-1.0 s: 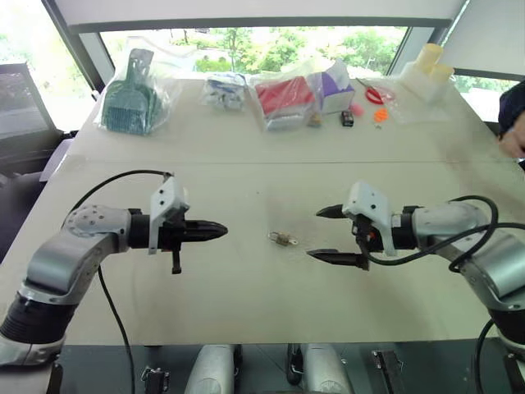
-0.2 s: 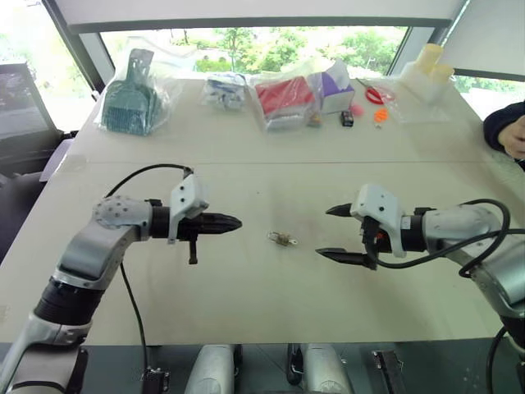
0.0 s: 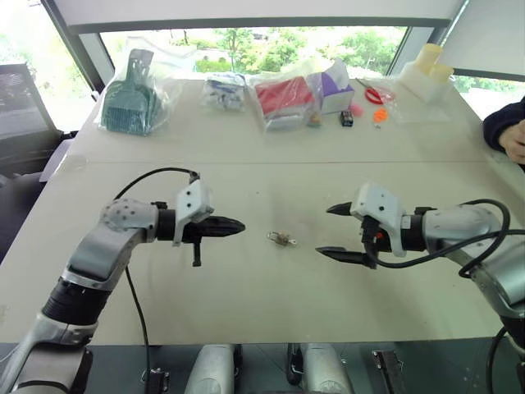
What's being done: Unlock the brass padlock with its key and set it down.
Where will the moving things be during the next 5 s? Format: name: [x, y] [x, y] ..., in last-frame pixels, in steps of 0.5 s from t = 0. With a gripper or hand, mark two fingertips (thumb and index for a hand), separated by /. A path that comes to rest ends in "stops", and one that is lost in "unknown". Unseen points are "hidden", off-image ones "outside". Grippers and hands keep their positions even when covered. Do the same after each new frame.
brass padlock with key: [281, 239] [281, 239] [285, 238] [276, 238] [256, 221] [251, 205] [248, 194] stops
left gripper: [245, 227]/[245, 228] [275, 222]/[274, 263] [288, 224]/[283, 259] [280, 232]/[279, 244] [260, 216]/[260, 228] [254, 199]/[256, 212] [251, 188]/[254, 202] stops
right gripper: [326, 211]/[315, 249] [326, 214]/[314, 252] [336, 221]/[320, 259] [329, 209]/[312, 247] [305, 191]/[290, 221] [276, 193]/[271, 202] [259, 196]/[260, 189] [261, 202]/[261, 178] [261, 206]/[259, 168] [252, 202]/[250, 165] [252, 201]/[247, 172]
human hand: [523, 136]/[523, 149] [522, 131]/[523, 146] [516, 130]/[523, 143] [518, 127]/[518, 142] [519, 123]/[510, 142] [517, 124]/[509, 143] [515, 125]/[508, 144] [512, 123]/[505, 143] stops

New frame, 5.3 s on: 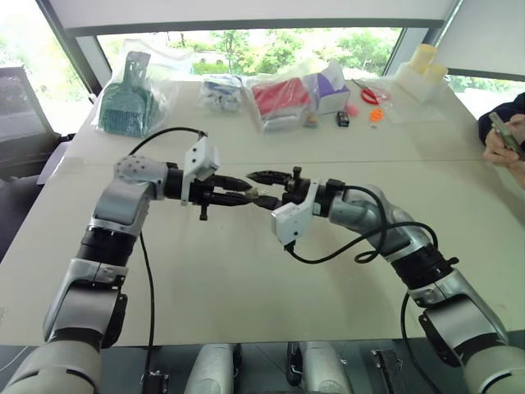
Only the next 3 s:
brass padlock with key: [249, 193] [247, 192] [246, 193] [247, 193] [247, 193] [253, 195] [261, 197]
left gripper: [252, 187]/[253, 200] [251, 184]/[253, 198] [250, 181]/[252, 201] [242, 170]/[246, 189] [239, 184]/[240, 189] [232, 192]/[232, 194] [223, 196]/[223, 198]
right gripper: [251, 200]/[246, 176] [250, 195]/[248, 185] [250, 195]/[248, 187] [250, 195]/[248, 187] [251, 195]/[249, 187] [257, 199]/[255, 191] [264, 204]/[262, 195]

